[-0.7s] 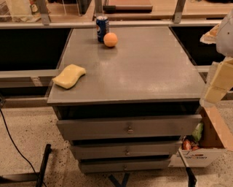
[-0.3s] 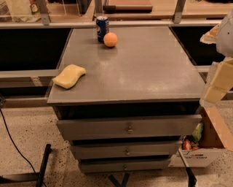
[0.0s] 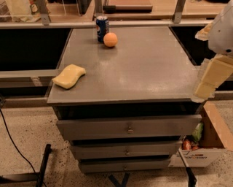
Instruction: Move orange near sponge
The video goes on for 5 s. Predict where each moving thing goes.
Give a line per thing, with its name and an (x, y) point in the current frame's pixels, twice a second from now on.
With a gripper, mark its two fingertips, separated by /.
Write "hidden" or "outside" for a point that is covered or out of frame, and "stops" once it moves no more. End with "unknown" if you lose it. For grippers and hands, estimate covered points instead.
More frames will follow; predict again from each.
robot gripper: (197, 100)/(196, 37) (160, 78)/(165, 37) (141, 62)/(150, 34) (135, 54)/(145, 30) (135, 54)/(146, 30) (127, 53)/(136, 31) (121, 51)/(130, 31) (116, 49)/(123, 31) (111, 48)/(118, 30) (104, 47)/(112, 30) (99, 47)/(107, 31)

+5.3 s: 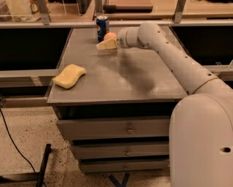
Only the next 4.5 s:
orange: (111, 40) (110, 40) (109, 40) (111, 40) (108, 38) (100, 38) (89, 44) (82, 50) (82, 57) (82, 60)
robot gripper: (98, 47)/(106, 31) (99, 45)/(106, 33) (102, 43)/(106, 36) (104, 43)/(108, 36) (101, 42)/(105, 33) (94, 43)/(98, 32) (84, 50)/(88, 36) (77, 57)/(81, 42) (77, 64)/(81, 49) (79, 71)/(85, 44)

